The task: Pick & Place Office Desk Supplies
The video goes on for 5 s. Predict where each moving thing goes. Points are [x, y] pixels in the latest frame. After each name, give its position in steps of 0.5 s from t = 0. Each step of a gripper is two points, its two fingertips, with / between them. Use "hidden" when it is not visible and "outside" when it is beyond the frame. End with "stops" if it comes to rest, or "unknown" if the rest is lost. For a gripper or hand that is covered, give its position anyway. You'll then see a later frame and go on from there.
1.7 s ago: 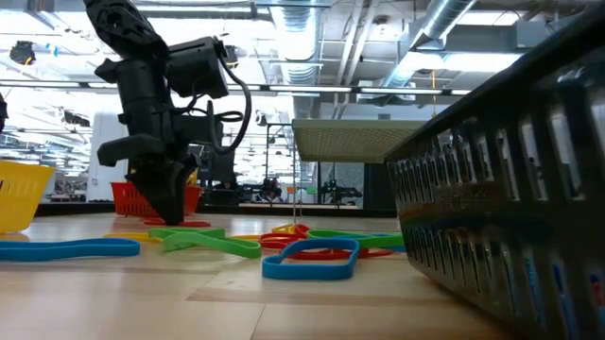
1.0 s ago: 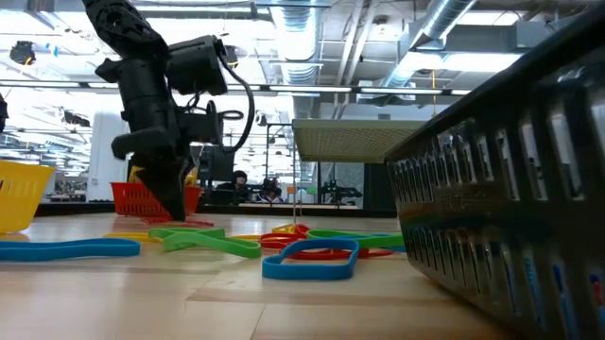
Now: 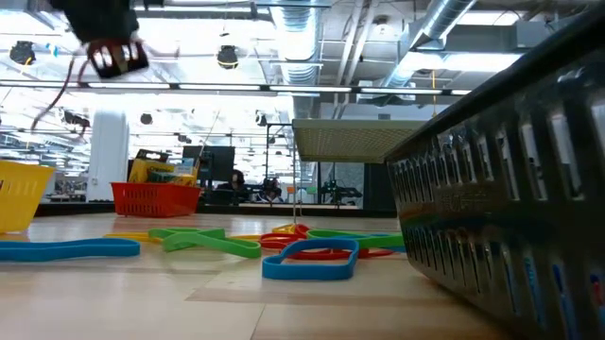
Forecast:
red rubber band: [96, 80] [41, 82] [7, 99] [5, 139] [3, 153] hidden hidden hidden hidden hidden hidden
robot's left gripper: [133, 46]/[133, 46] outside outside outside outside outside [55, 41]/outside [162, 78]/[140, 44] [191, 175]/[168, 167] [185, 225]/[168, 224] [182, 233]/[165, 233]

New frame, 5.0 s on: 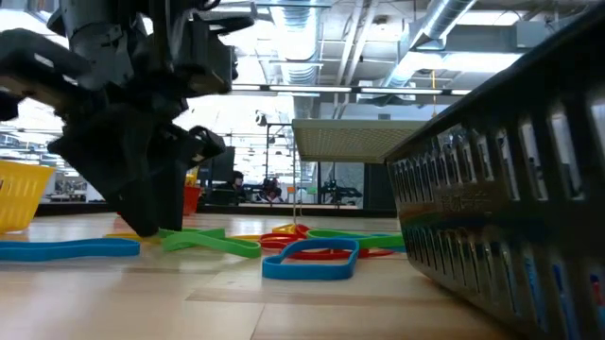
green rubber band: [186, 234] [177, 234] [173, 208] [122, 151] hidden hidden hidden hidden hidden hidden hidden
green rubber band: [212, 245] [207, 242] [198, 244] stops
robot's left gripper: [182, 233]/[165, 233] [188, 246]/[180, 247] [181, 178]/[181, 178] [128, 116]/[128, 116] outside outside [61, 81]/[46, 42] [232, 31]/outside [221, 134]/[213, 120] [231, 188]/[226, 183] [228, 208]/[222, 205]

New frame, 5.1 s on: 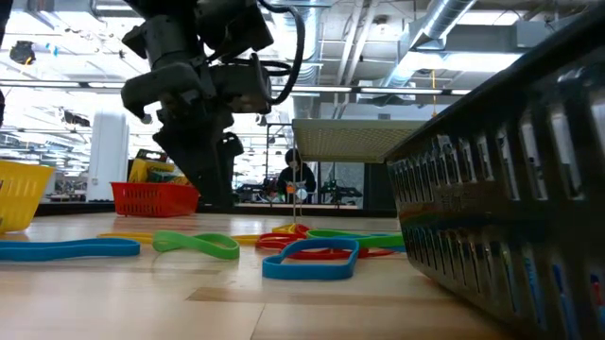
yellow rubber band: [140, 238] [140, 238] [140, 238] [140, 238] [141, 237] [144, 235] [138, 214] [129, 178] [86, 147] [8, 123] hidden
yellow rubber band: [223, 239] [223, 239] [223, 239] [223, 239] [223, 239] [223, 239] [213, 221] [197, 192] [154, 171] [33, 157] hidden
robot's left gripper: [231, 207]/[224, 203] [214, 204]/[200, 196] [197, 217]/[181, 215] [193, 227]/[176, 226] [191, 248]/[176, 252] [176, 251]/[174, 252] [167, 232]/[167, 232] [173, 154]/[173, 154] [118, 109]/[118, 109] outside outside

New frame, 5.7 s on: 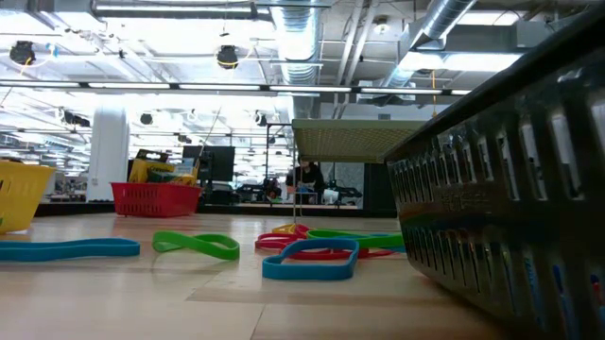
blue rubber band: [66, 249] [66, 249] [66, 249] [66, 249] [66, 249] [66, 249] [95, 224] [170, 100] [103, 24] hidden hidden
robot's left gripper: outside outside [37, 100]/[13, 62] [137, 141]/[121, 119] [117, 217]/[95, 209] [134, 251]/[122, 251] [134, 247]/[133, 247] [237, 61]/[237, 61] [111, 27]/[111, 27] outside outside

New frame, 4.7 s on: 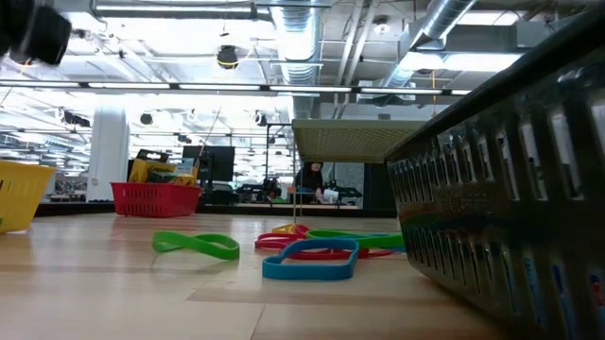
green rubber band: [196, 245] [196, 245] [196, 245] [196, 245] [196, 245] [196, 245] [197, 244] [219, 149] [249, 8] hidden hidden
robot's left gripper: outside outside outside outside [252, 43]/[233, 14] [235, 212]/[213, 211] [231, 244]/[219, 248] [258, 140]/[258, 140] [220, 43]/[220, 43] [10, 66]/[10, 66] outside

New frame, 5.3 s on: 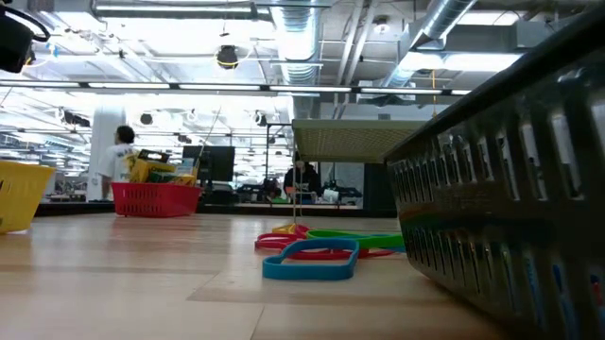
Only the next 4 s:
robot's left gripper: outside outside [299, 9]/outside [335, 140]/[332, 122] [351, 198]/[353, 194] [321, 230]/[322, 228] [322, 229]/[323, 228] [327, 228]/[329, 227] [326, 239]/[331, 239]

